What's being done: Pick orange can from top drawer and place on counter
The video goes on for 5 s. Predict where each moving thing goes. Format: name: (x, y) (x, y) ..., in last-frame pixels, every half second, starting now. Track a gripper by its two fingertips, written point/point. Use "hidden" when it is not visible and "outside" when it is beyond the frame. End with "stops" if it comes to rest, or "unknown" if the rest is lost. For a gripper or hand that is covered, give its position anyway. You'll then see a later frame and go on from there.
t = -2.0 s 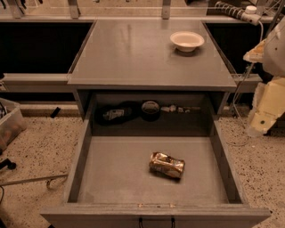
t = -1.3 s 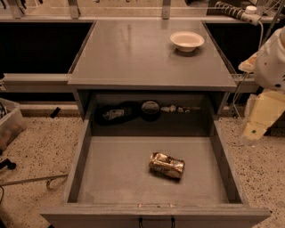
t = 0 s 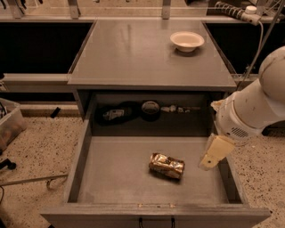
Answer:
robot gripper: (203, 168)/(212, 105) (192, 176)/(200, 116) (174, 183)/(184, 129) (162, 186)/(177, 137) (154, 185)/(171, 142) (155, 184)/(171, 142) (157, 182)/(174, 142) (159, 183)/(175, 145) (162, 186)/(177, 148) (160, 189)/(175, 152) (161, 186)/(172, 156)

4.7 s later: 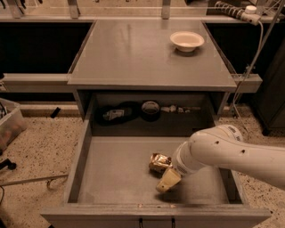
orange can: (167, 165) (165, 165) (164, 165) (156, 149) (137, 119) (124, 95) (123, 87) (126, 70) (132, 56) (139, 52) (143, 57)
robot gripper: (159, 191)/(174, 154) (162, 184)/(172, 157) (164, 177)/(170, 160) (156, 161)/(163, 143) (138, 132)/(146, 112) (125, 108)/(132, 87) (125, 100)/(132, 80) (127, 83)/(134, 64) (132, 68)/(138, 50) (138, 63)/(143, 46) (142, 67)/(147, 52)

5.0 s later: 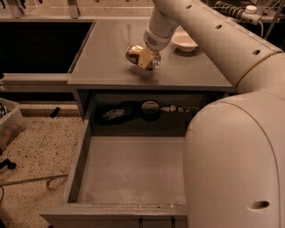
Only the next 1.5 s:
orange can: (143, 57) (141, 62) stops
robot gripper: (142, 67)/(147, 52) (140, 72)/(145, 56) (139, 73)/(144, 57) (138, 75)/(145, 56)

